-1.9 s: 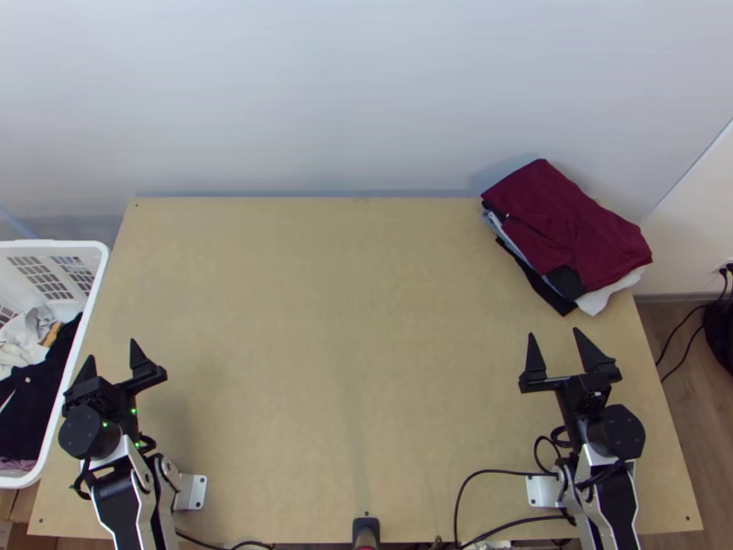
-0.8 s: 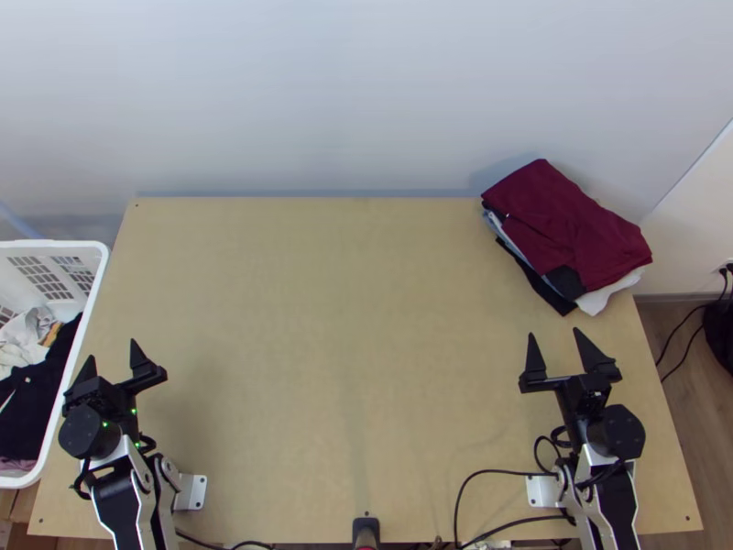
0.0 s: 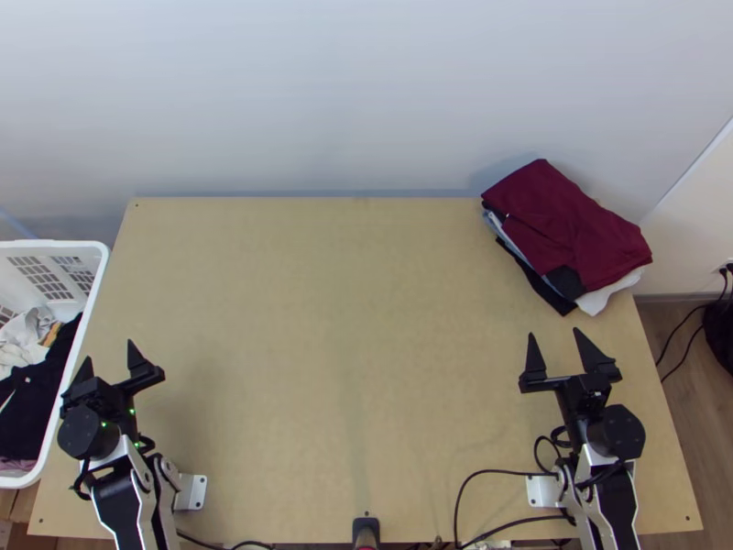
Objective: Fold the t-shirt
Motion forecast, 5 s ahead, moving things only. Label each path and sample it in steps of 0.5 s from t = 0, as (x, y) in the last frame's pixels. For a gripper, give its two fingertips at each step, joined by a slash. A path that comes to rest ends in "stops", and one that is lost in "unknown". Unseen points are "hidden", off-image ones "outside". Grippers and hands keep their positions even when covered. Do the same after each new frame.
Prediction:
dark navy t-shirt: (25, 410) (25, 410) (25, 410) (25, 410) (25, 410) (25, 410) (24, 409) (22, 404) (18, 393) (33, 376) (75, 350)
robot's left gripper: (113, 346)/(113, 346) (68, 338)/(68, 338) (26, 321)/(26, 321) (12, 365)/(12, 365) (5, 372)/(5, 372) (13, 374)/(13, 374) (29, 380)/(29, 380) outside outside outside outside

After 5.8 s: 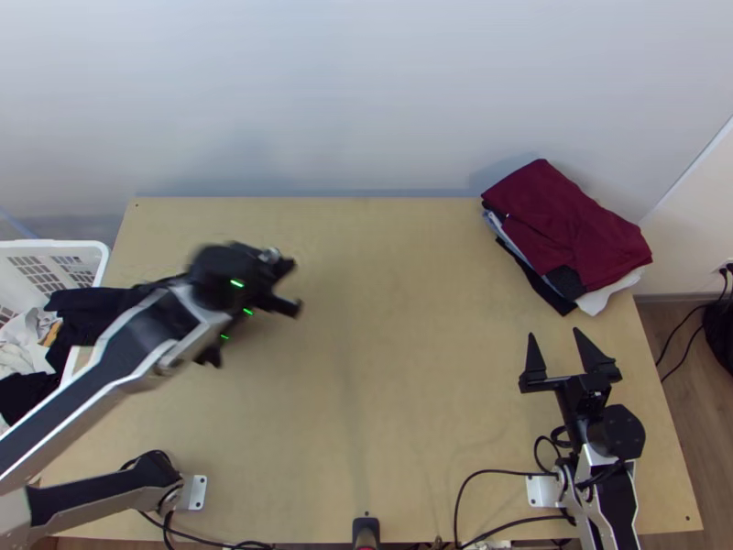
dark navy t-shirt: (143, 308) (243, 321) (342, 323) stops
robot's left gripper: (285, 266)/(285, 266) (405, 302)/(405, 302) (503, 304)/(503, 304) (505, 278)/(505, 278) (371, 227)/(371, 227) (236, 231)/(236, 231) (161, 265)/(161, 265) (166, 270)/(166, 270) (148, 286)/(148, 286) (149, 296)/(149, 296) (147, 303)/(147, 303)
robot's right gripper: (554, 329)/(554, 329) (554, 329)/(554, 329) (554, 329)/(554, 329) (554, 329)/(554, 329) (554, 329)/(554, 329) (554, 329)/(554, 329) (539, 332)/(539, 332) (497, 303)/(497, 303) (407, 276)/(407, 276) (380, 292)/(380, 292) (372, 302)/(372, 302)

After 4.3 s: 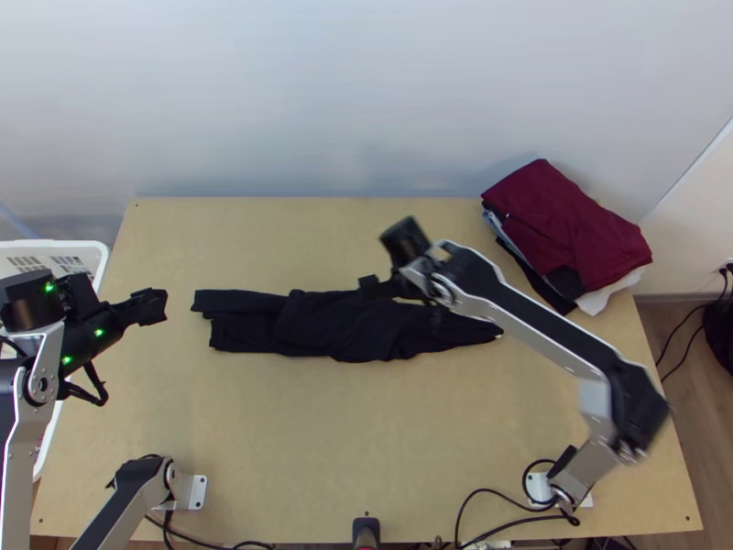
robot's left gripper: (148, 296)/(148, 296) (147, 299)/(147, 299) (145, 306)/(145, 306) (141, 310)/(141, 310) (163, 306)/(163, 306) (207, 299)/(207, 299) (205, 301)/(205, 301) (207, 269)/(207, 269) (218, 262)/(218, 262) (209, 270)/(209, 270) (212, 278)/(212, 278)
robot's right gripper: (384, 281)/(384, 281) (376, 295)/(376, 295) (369, 309)/(369, 309) (373, 312)/(373, 312) (405, 280)/(405, 280) (439, 281)/(439, 281) (449, 271)/(449, 271) stops

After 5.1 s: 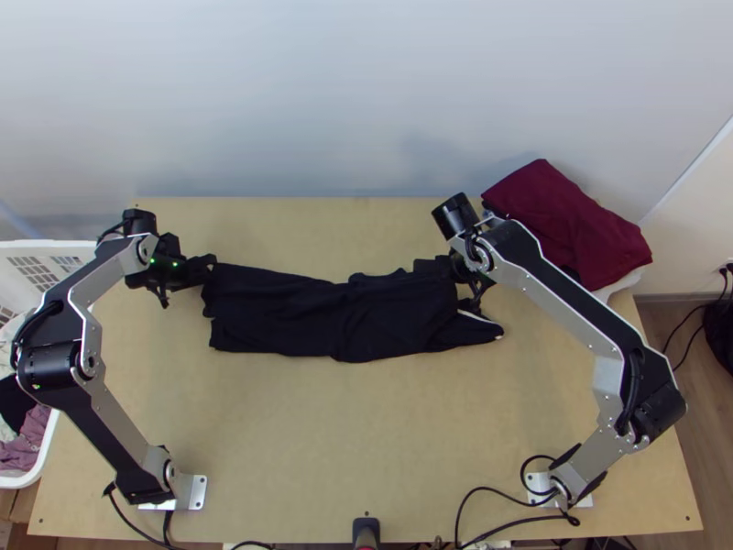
dark navy t-shirt: (346, 313) (347, 306) (347, 277) (352, 210) (361, 120) (366, 164) (352, 188) (366, 245) (346, 366) (337, 388) (343, 364)
robot's left gripper: (213, 277)/(213, 277) (208, 269)/(208, 269) (174, 209)/(174, 209) (99, 144)/(137, 120) (19, 87)/(64, 57) outside outside outside outside (101, 301)/(146, 283) (166, 275)/(204, 260)
robot's right gripper: (449, 271)/(449, 271) (467, 264)/(467, 264) (498, 240)/(498, 240) (558, 120)/(558, 120) (672, 21)/(672, 21) (731, 31)/(731, 31) outside outside (706, 266)/(706, 266) (526, 278)/(526, 278) (482, 234)/(482, 234)

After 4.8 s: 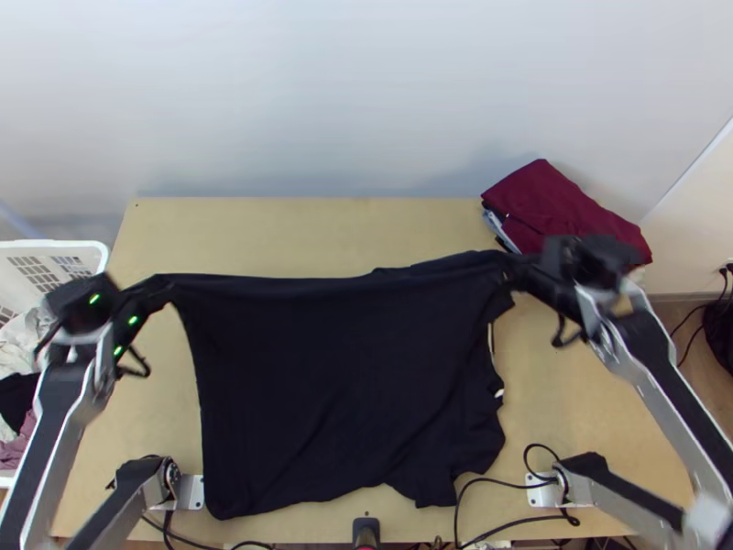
dark navy t-shirt: (344, 379) (341, 341) (341, 321) stops
robot's left gripper: (160, 276)/(167, 273) (170, 240)/(205, 224) (191, 217)/(191, 217) (160, 203)/(160, 203) (126, 188)/(126, 188) (132, 202)/(132, 202) (129, 208)/(129, 208) (130, 210)/(130, 210) (156, 251)/(156, 251) (196, 380)/(196, 380) (213, 421)/(213, 421)
robot's right gripper: (497, 249)/(497, 249) (467, 207)/(467, 207) (454, 194)/(454, 194) (458, 182)/(458, 182) (498, 263)/(498, 263) (504, 362)/(504, 362) (498, 366)/(498, 366) (489, 362)/(489, 362) stops

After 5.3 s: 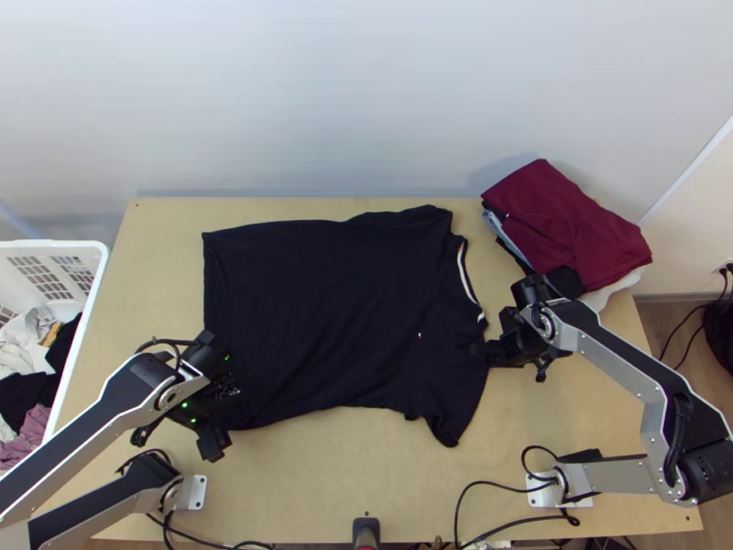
dark navy t-shirt: (341, 319) (341, 319) (343, 315) (336, 286) (310, 231) (304, 169) (304, 107) (326, 208) (331, 363) (336, 387) (334, 380)
robot's left gripper: (220, 422)/(220, 422) (235, 413)/(235, 413) (212, 392)/(212, 392) (203, 298)/(203, 298) (145, 196)/(145, 196) (82, 65)/(82, 65) outside outside (57, 260)/(57, 260) (135, 287)/(135, 287) (173, 260)/(173, 260)
robot's right gripper: (485, 362)/(485, 362) (485, 362)/(485, 362) (498, 355)/(498, 355) (483, 293)/(483, 293) (492, 182)/(492, 182) (516, 61)/(516, 61) outside outside (579, 235)/(579, 235) (512, 277)/(512, 277) (478, 244)/(478, 244)

